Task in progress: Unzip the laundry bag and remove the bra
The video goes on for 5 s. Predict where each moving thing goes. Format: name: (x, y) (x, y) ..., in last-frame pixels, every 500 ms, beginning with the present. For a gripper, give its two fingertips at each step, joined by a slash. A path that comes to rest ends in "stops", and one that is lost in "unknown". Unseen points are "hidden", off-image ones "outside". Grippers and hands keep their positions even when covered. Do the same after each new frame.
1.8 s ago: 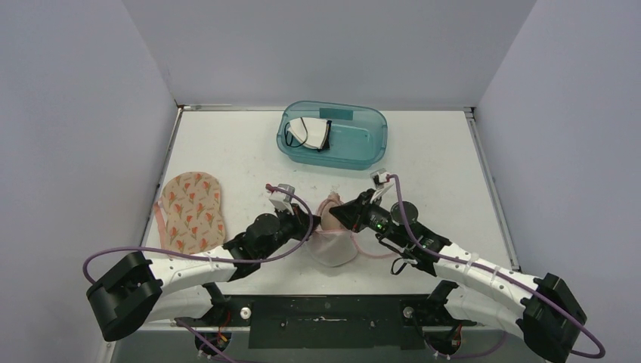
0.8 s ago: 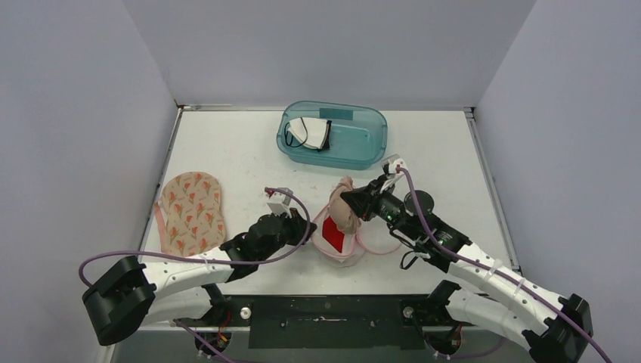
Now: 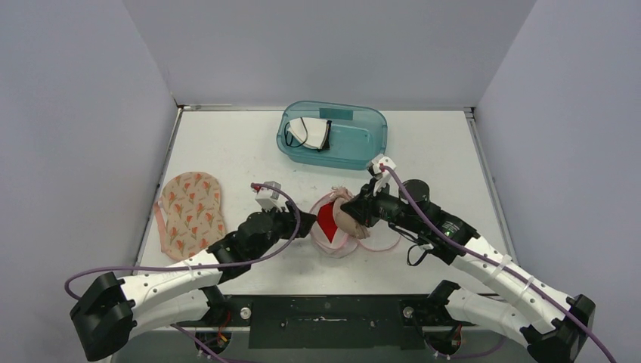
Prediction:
beige bra: (349, 213) (349, 213) (346, 210) (354, 198) (363, 185) (363, 182) (360, 183) (360, 183) (362, 186) (355, 173) (346, 134)
robot's left gripper: (301, 215)/(315, 215) (310, 221)/(321, 221) (316, 223)/(318, 223) (310, 222)/(320, 222) (294, 197)/(317, 200) (326, 186)/(356, 202) (335, 186)/(367, 202) (349, 187)/(360, 193) (351, 189)/(353, 190) (343, 180)/(345, 181) (320, 130)/(322, 130)
robot's right gripper: (342, 205)/(345, 203) (343, 204)/(345, 202) (342, 202)/(344, 200) (349, 192)/(352, 189) (364, 166)/(368, 166) (362, 170)/(365, 171) (356, 171)/(360, 172) (354, 171)/(357, 172) (341, 168)/(370, 175) (377, 169)/(406, 168) (370, 212)/(392, 205)

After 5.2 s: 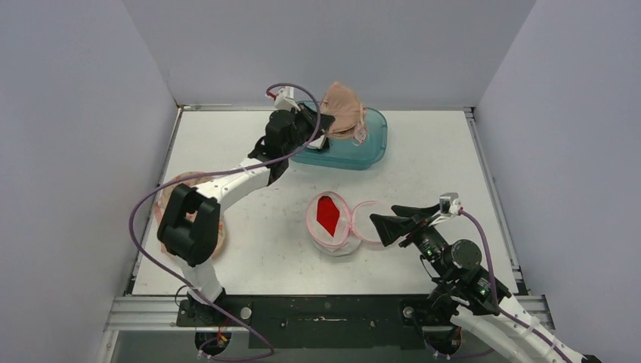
beige bra: (343, 111) (352, 125) (354, 133) (352, 137) stops
robot's left gripper: (332, 118)/(333, 118) (342, 127)/(343, 126) (343, 137)/(344, 136) (337, 143)/(345, 138) (328, 130)/(344, 125) (342, 126)/(345, 126) (337, 142)/(340, 142) (343, 141)/(348, 141) (319, 131)/(350, 137) (288, 203)/(318, 206) (300, 221)/(325, 221)
robot's right gripper: (370, 214)/(391, 206) (369, 220)/(391, 212) (377, 218)/(400, 211) (378, 218)/(402, 211) (378, 217)/(403, 211) (379, 217)/(404, 210) (378, 217)/(403, 211) (378, 216)/(403, 210) (374, 211)/(399, 209) (354, 217)/(380, 211) (338, 237)/(357, 228)

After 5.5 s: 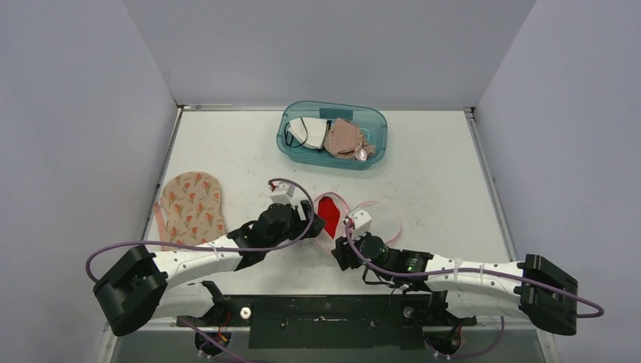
pink-trimmed white mesh laundry bag: (352, 224) (347, 225) (342, 226) (337, 227) (331, 224) (324, 221) (329, 229) (335, 230) (340, 229) stops
robot's left gripper: (306, 223)/(324, 221) (307, 227)/(310, 226) (304, 225)/(305, 225) (299, 227)/(306, 227) (295, 222)/(302, 222) (294, 199)/(296, 199) (289, 232)/(290, 232) (293, 229)/(294, 229) (288, 230)/(297, 230) (293, 227)/(311, 228) (299, 225)/(302, 225)
robot's right gripper: (333, 251)/(346, 242) (331, 247)/(354, 234) (331, 219)/(358, 213) (337, 228)/(347, 225) (339, 223)/(342, 222) (340, 192)/(343, 191) (353, 220)/(356, 218) (337, 218)/(356, 210) (313, 231)/(321, 226) (317, 233)/(326, 228) (318, 230)/(327, 224)

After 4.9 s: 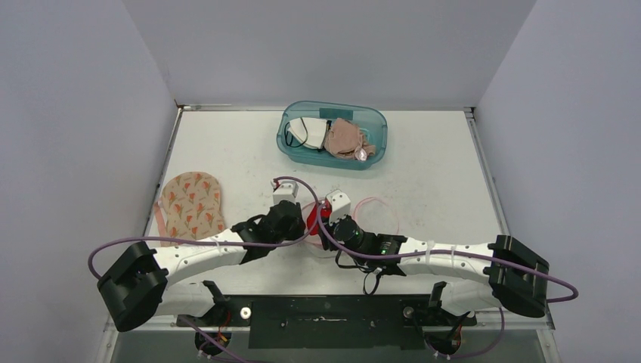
pink-trimmed white mesh laundry bag: (344, 225) (337, 229) (334, 225) (332, 225) (332, 224) (332, 224) (330, 224) (321, 227) (320, 226) (326, 231) (333, 236)
robot's left gripper: (299, 224)/(304, 225) (294, 230)/(296, 230) (292, 235)/(294, 234) (290, 237)/(291, 236) (287, 237)/(288, 237) (289, 236)/(290, 236) (289, 237)/(290, 237) (290, 235)/(291, 234) (294, 227)/(295, 226) (298, 219)/(300, 218) (301, 227)/(302, 227)
robot's right gripper: (318, 230)/(328, 225) (317, 230)/(333, 222) (303, 237)/(324, 225) (292, 238)/(314, 225) (296, 233)/(310, 226) (304, 230)/(312, 226) (305, 229)/(309, 228) (313, 219)/(316, 218) (315, 221)/(317, 219) (314, 232)/(317, 230) (322, 232)/(326, 228)

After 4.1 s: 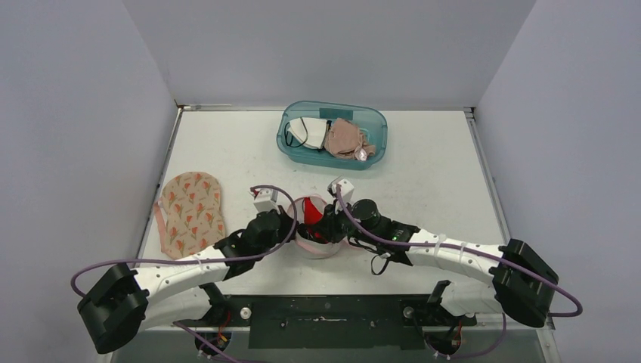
red bra with black straps: (314, 221) (318, 222) (318, 228) (319, 233) (319, 231) (319, 228) (317, 230) (329, 212) (346, 191) (365, 141) (368, 121)
pink-trimmed white mesh laundry bag: (320, 228) (328, 233) (334, 236) (340, 238) (343, 238) (344, 238) (343, 241) (345, 246) stops
robot's left gripper: (296, 221)/(297, 221) (297, 221)/(299, 221) (304, 226)/(305, 226) (307, 227)/(308, 227) (308, 227)/(309, 227) (308, 228)/(309, 228) (309, 225)/(310, 225) (310, 224)/(311, 224) (309, 222)/(310, 222) (296, 219)/(314, 217) (271, 218)/(292, 212)
robot's right gripper: (313, 226)/(315, 224) (318, 229)/(320, 227) (320, 233)/(329, 227) (314, 241)/(333, 227) (310, 238)/(327, 227) (318, 233)/(320, 231) (317, 241)/(319, 239) (329, 217)/(331, 215) (346, 196)/(349, 195) (363, 141)/(367, 141) (358, 108)/(361, 108)

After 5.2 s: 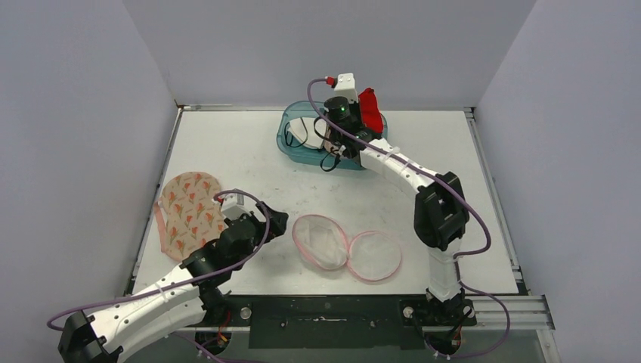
red bra with black straps: (369, 113) (361, 125) (360, 128) (357, 130) (351, 131) (349, 131) (351, 130) stops
robot's left gripper: (264, 222)/(285, 214) (262, 227)/(283, 218) (260, 231)/(281, 223) (261, 231)/(282, 223) (266, 231)/(286, 224) (267, 230)/(287, 224) (268, 230)/(288, 224) (266, 229)/(287, 222) (269, 230)/(289, 225) (292, 226)/(304, 226) (301, 224)/(303, 225)
robot's right gripper: (354, 111)/(358, 111) (347, 126)/(350, 125) (343, 132)/(350, 130) (330, 131)/(352, 126) (361, 108)/(368, 110) (350, 133)/(356, 134) (344, 141)/(353, 142) (352, 93)/(378, 100) (280, 184)/(307, 175) (272, 205)/(299, 190) (263, 208)/(291, 192)

